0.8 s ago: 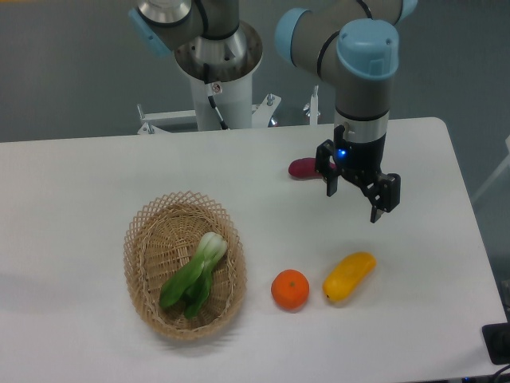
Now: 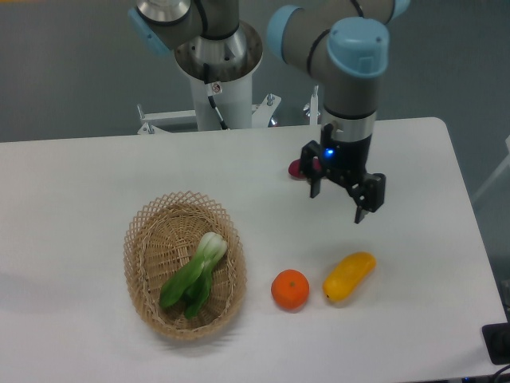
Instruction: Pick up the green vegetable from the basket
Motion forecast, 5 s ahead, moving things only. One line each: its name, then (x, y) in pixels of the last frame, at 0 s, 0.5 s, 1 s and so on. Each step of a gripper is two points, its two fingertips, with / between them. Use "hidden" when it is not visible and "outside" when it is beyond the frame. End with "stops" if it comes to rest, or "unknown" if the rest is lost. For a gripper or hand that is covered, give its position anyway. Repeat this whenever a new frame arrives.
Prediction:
green bok choy: (194, 274) (194, 274) (194, 274) (194, 274) (194, 274) (195, 275) (196, 276) (198, 275) (237, 264) (288, 249) (333, 232)
gripper: (359, 219)/(318, 195) (301, 242)/(256, 223) (244, 257)/(204, 237) (223, 267)/(187, 245) (219, 271)/(186, 249) (222, 275)/(189, 255) (215, 275)/(196, 263) (214, 276)/(196, 264) (240, 273)/(219, 262) (314, 249)/(292, 236) (360, 232)/(338, 219)

